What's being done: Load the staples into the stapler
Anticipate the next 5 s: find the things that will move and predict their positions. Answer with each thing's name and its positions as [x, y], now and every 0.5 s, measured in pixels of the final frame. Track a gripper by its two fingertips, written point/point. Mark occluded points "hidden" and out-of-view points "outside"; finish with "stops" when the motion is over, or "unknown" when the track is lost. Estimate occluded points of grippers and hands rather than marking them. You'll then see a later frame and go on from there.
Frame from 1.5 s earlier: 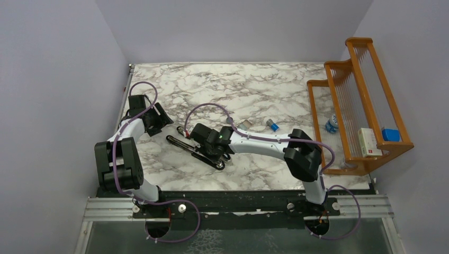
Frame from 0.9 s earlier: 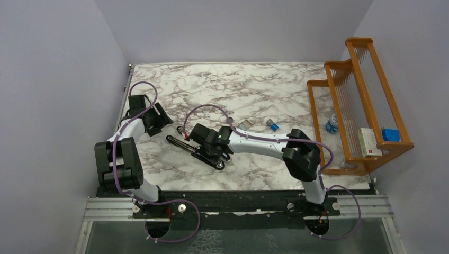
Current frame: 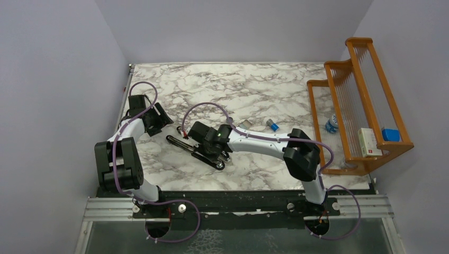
robot's right gripper: [210, 158]/[211, 157] [211, 158]/[212, 156] [213, 159]/[214, 157] [213, 159]/[214, 157] [212, 160]/[215, 156] [213, 158]/[216, 153] [214, 155]/[218, 152] [215, 159]/[219, 156] [212, 161]/[217, 158] [219, 154]/[224, 150] [230, 160]/[235, 155]

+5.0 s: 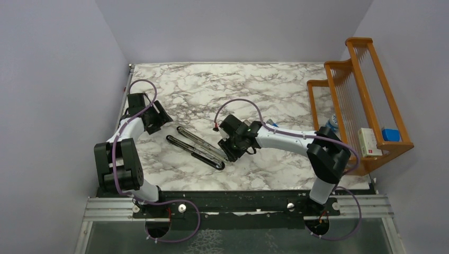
silver and beige stapler: [203, 144] [190, 136] [181, 130] stops
small metal staple strip: hidden [232, 145] hidden hidden [212, 157] [212, 158] [211, 155] [210, 150] [210, 151] [210, 156] [209, 157]
robot's right gripper: [230, 160]/[234, 156] [218, 151]/[219, 149] [202, 138]/[205, 135] [211, 154]/[215, 149] [211, 157]/[216, 154] [211, 159]/[214, 157] [212, 158]/[213, 158] [212, 153]/[214, 152] [211, 154]/[212, 153] [211, 157]/[213, 155] [211, 158]/[212, 157]

